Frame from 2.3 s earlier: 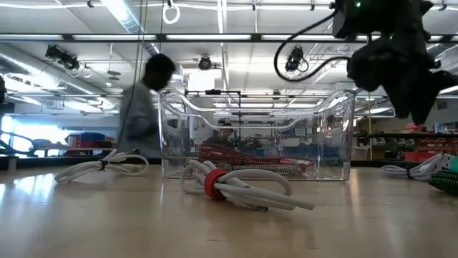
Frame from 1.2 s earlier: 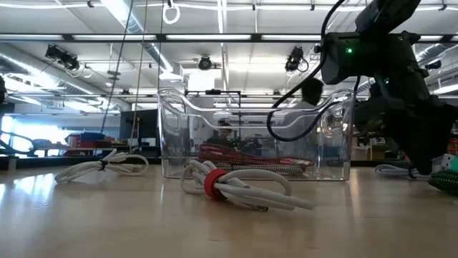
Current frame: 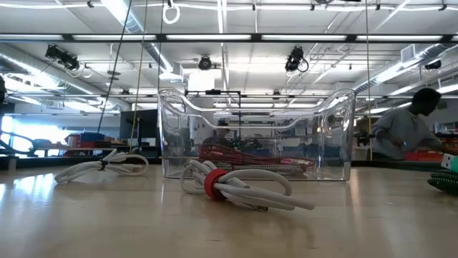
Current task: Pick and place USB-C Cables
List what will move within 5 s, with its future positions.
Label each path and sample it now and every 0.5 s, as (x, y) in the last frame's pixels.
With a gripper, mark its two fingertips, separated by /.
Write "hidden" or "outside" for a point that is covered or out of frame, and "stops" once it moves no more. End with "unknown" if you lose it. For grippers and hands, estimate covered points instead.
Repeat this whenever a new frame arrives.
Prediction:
white cable with black tie: hidden (281, 17) (271, 70) (269, 120) (279, 145) (283, 151) (286, 152) stops
clear plastic bin: (256, 138) (256, 138) (256, 138) (256, 138) (258, 138) (267, 138) stops
robot's left gripper: outside outside outside outside outside outside outside outside (152, 22)/(155, 18) (103, 46)/(114, 42) (90, 93)/(105, 92)
robot's right gripper: outside (288, 24)/(288, 25) (282, 82)/(282, 83) (276, 121)/(275, 122) (291, 147)/(291, 147) (293, 153)/(293, 153) (296, 141)/(293, 147) (261, 73)/(258, 83) (262, 9)/(263, 18) outside outside

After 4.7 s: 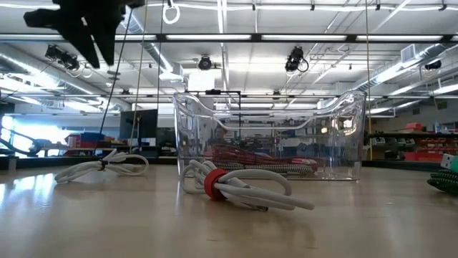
white cable with black tie: (102, 166) (102, 166) (102, 166) (102, 166) (112, 160) (122, 154) (125, 151) (96, 155) (89, 167) stops
robot's left gripper: (99, 69)/(112, 66) (96, 103)/(113, 101) (76, 110)/(94, 109) (79, 134)/(97, 135) (76, 144)/(94, 146) (89, 180)/(109, 179) (94, 151)/(112, 148) (73, 147)/(91, 146) (70, 144)/(81, 144) (92, 138)/(103, 137) (81, 160)/(101, 158)

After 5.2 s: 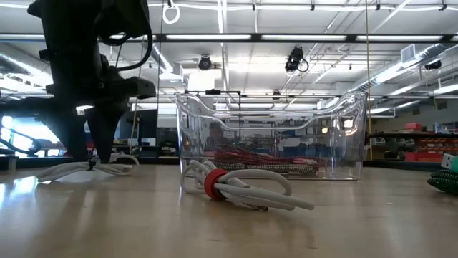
white cable with black tie: (89, 167) (87, 167) (101, 117) (166, 22) (202, 45) (234, 88) (243, 124) (245, 142) (250, 149) (253, 148) (258, 148)
robot's left gripper: (86, 166)/(106, 163) (92, 167)/(94, 167) (99, 116)/(99, 116) (178, 15)/(178, 15) (207, 42)/(207, 42) (239, 85)/(239, 85) (253, 132)/(253, 132) (254, 144)/(254, 144) (256, 150)/(256, 150) (259, 150)/(259, 147) (269, 91)/(269, 85)

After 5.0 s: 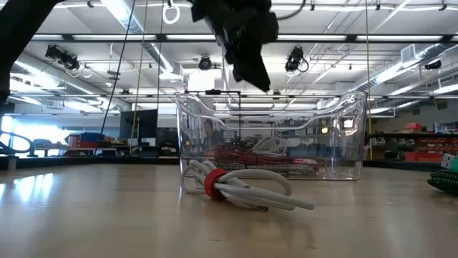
robot's left gripper: (269, 91)/(269, 85) (252, 98)/(253, 96) (247, 136)/(247, 135) (254, 157)/(255, 157) (253, 159)/(253, 159) (259, 142)/(259, 141) (248, 80)/(248, 76) (243, 22)/(240, 12) outside outside (239, 131)/(200, 124)

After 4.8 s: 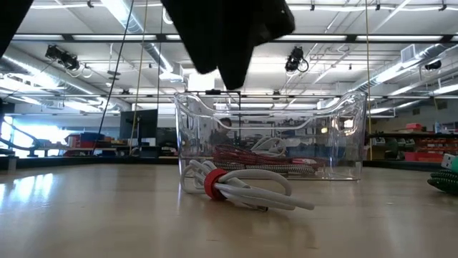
white cable with red strap: (243, 187) (245, 187) (255, 187) (259, 155) (223, 6) (258, 13) (281, 44) (296, 78) (292, 90) (290, 95) (289, 125)
robot's left gripper: (230, 86)/(203, 70) (247, 166)/(209, 166) (244, 197)/(213, 201) (228, 193)/(221, 193) outside (260, 9)/(260, 6) (279, 51)/(280, 48) (294, 92)/(295, 89) (285, 99)/(286, 96) (281, 102)/(282, 99) (286, 135)/(287, 133)

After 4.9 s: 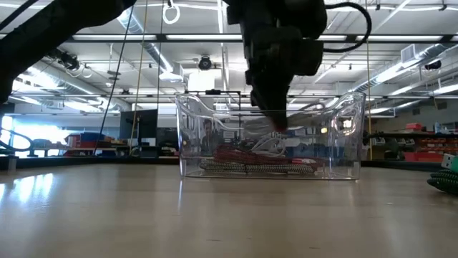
white cable with red strap: (288, 123) (291, 133) (294, 144) (296, 153) (300, 160) (303, 166) stops
robot's left gripper: (282, 130)/(283, 128) (288, 148)/(289, 147) (288, 163)/(289, 162) (292, 163)/(295, 161) (296, 162)/(298, 160) (297, 162)/(300, 158) (302, 92)/(307, 83) (260, 5)/outside outside outside outside

